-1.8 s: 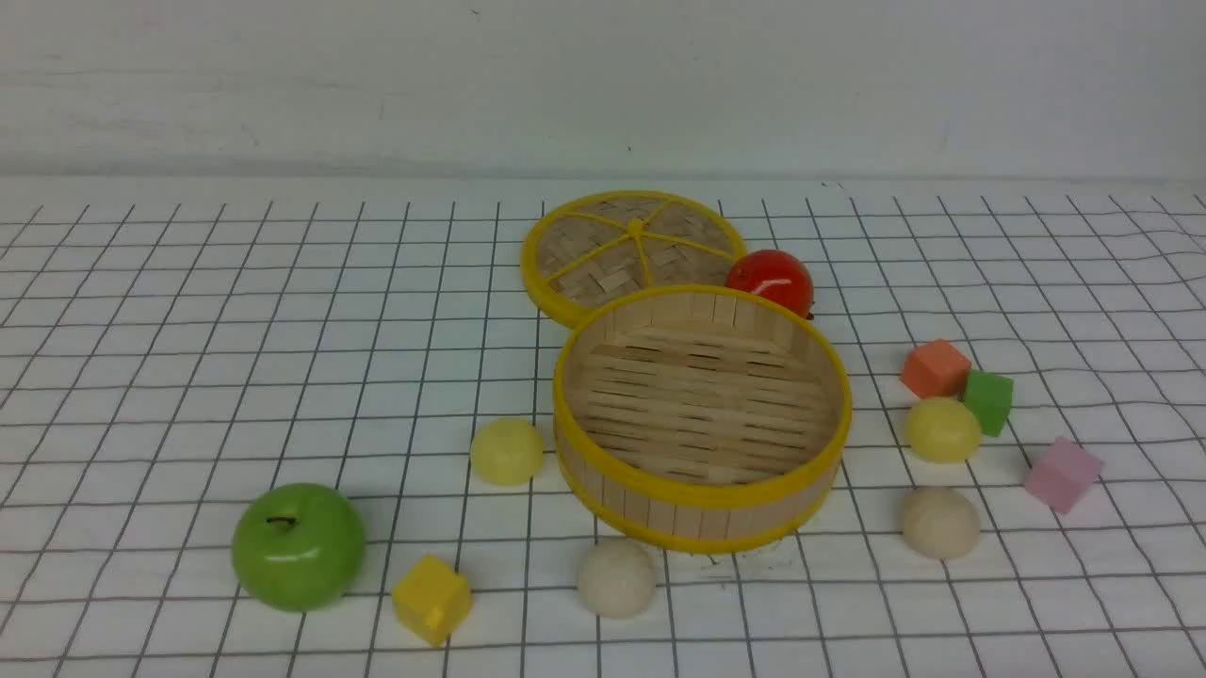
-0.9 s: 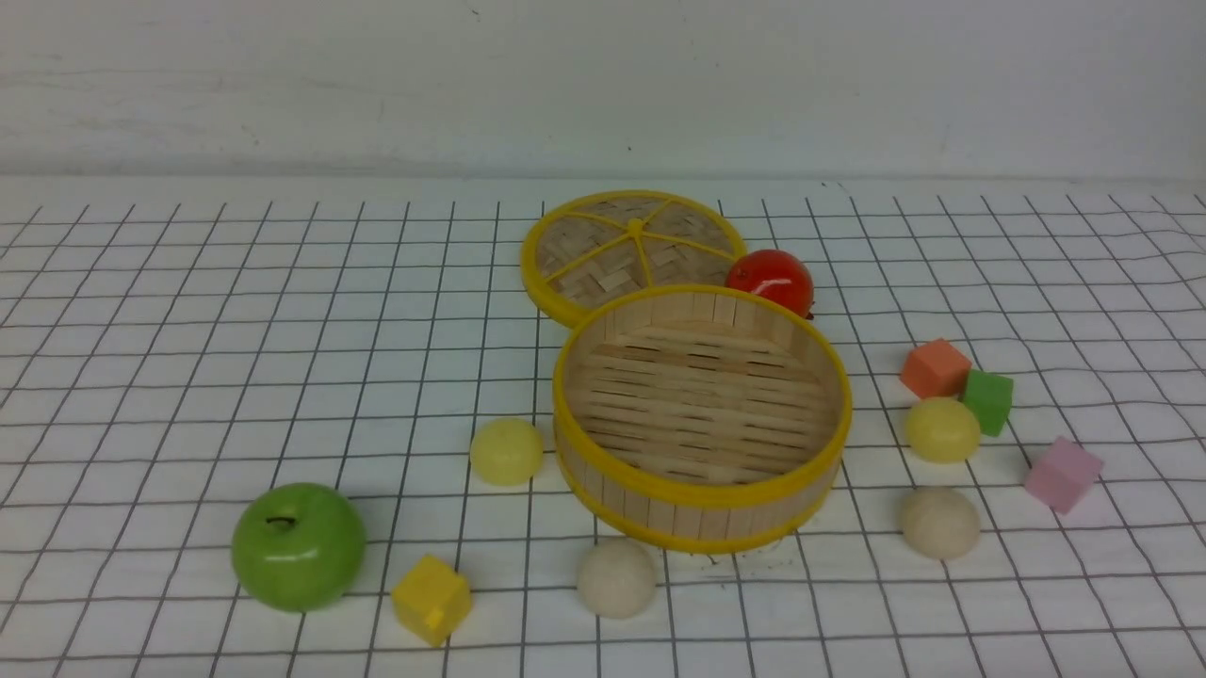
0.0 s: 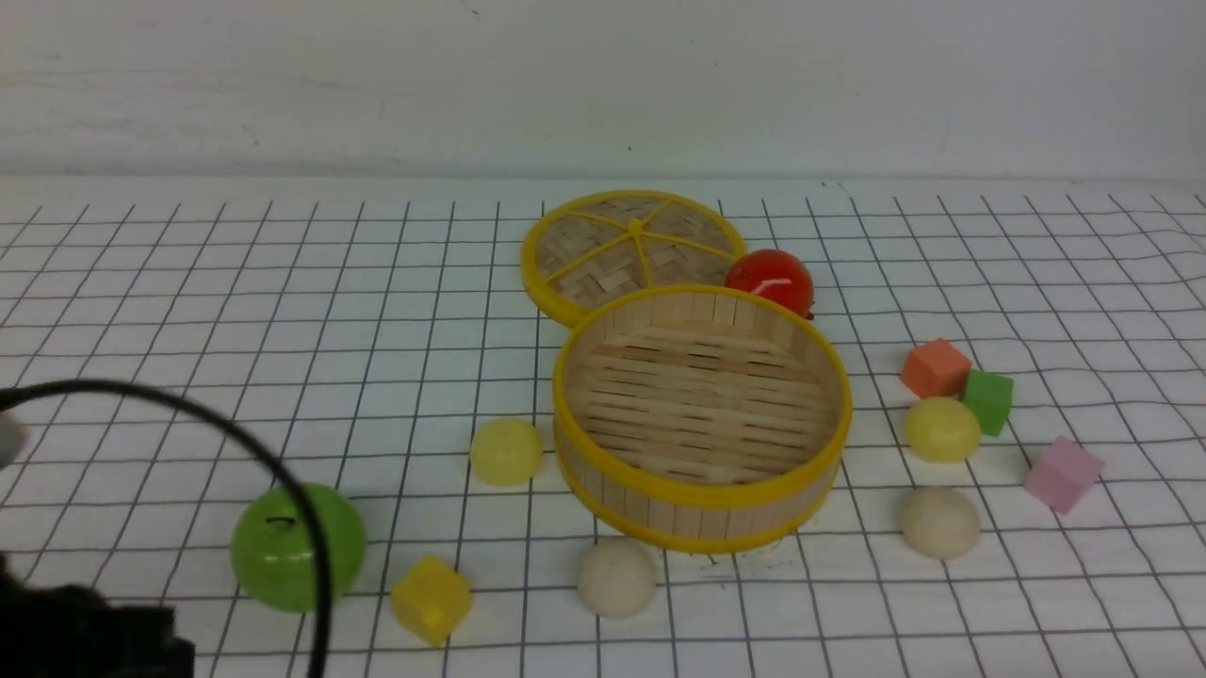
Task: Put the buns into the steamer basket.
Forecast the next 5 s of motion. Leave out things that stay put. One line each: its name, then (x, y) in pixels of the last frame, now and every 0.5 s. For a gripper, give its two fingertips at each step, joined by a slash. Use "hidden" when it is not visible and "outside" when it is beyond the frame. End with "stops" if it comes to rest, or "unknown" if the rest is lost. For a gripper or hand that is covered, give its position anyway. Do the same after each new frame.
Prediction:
white bun: (616, 578) (616, 578) (616, 580) (616, 581) (612, 584) (630, 516) (664, 417) (662, 437) stops
robot's left gripper: outside (478, 575)/(478, 575) (598, 559)/(639, 583) (613, 540)/(653, 565) (610, 560)/(641, 578) (610, 528)/(610, 528) (671, 407)/(674, 408) (619, 374)/(687, 400) (492, 420)/(505, 424) (484, 425)/(524, 438) (493, 437)/(532, 449)

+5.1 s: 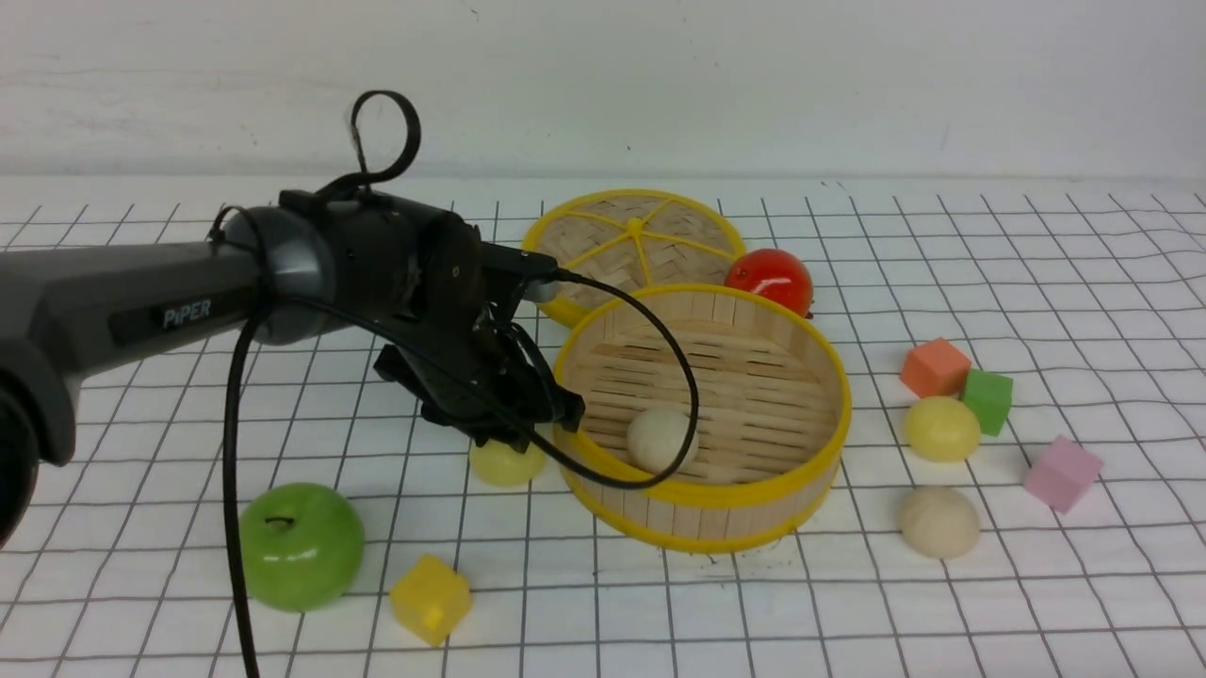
yellow bun: (507, 452) (577, 376) (624, 353) (637, 374) stops
white bun: (940, 522) (940, 522) (940, 522) (940, 522) (940, 522) (940, 522) (940, 522) (940, 522) (940, 522) (940, 522) (912, 508)
robot's left gripper: (497, 433)/(531, 443) (504, 406)/(504, 406) (642, 346)/(648, 348) (582, 291)/(644, 309) (434, 249)/(434, 249) (226, 531)/(226, 531) outside outside stops
robot's right gripper: outside outside outside outside outside outside outside (1020, 538)/(1024, 537) (928, 489)/(972, 487) (918, 507)/(953, 504) (951, 476)/(954, 476)

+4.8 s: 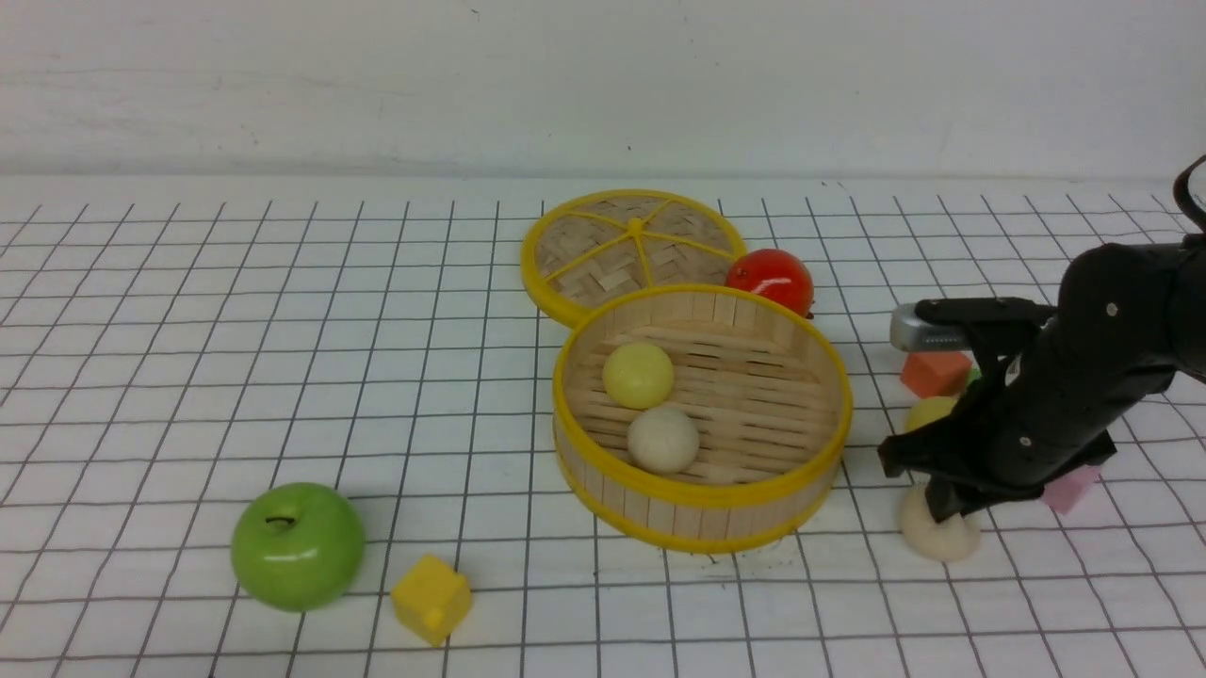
white bun: (940, 522) (879, 492) (817, 463) (756, 433) stops
yellow bun: (942, 429) (942, 429) (942, 429) (942, 429) (942, 429) (942, 429) (867, 373) (750, 339) (722, 356) stops
robot's right gripper: (930, 506)/(944, 505) (850, 359)/(854, 358) (745, 423)/(779, 417) (915, 331)/(979, 327) (930, 393)/(976, 396) (924, 407)/(959, 409) (907, 349)/(910, 350) (726, 333)/(740, 333) (762, 270)/(824, 265) (1071, 490)/(1071, 490) outside

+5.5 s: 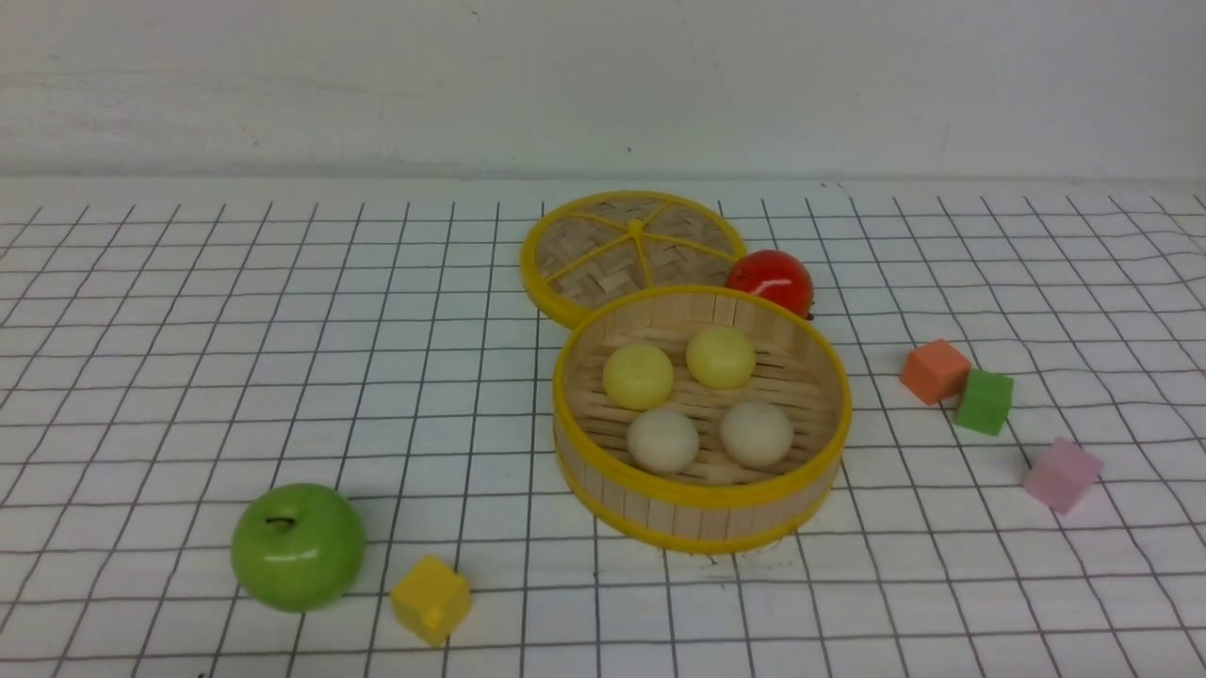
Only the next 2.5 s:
robot's left gripper: outside outside (110, 620)/(119, 622) outside stops

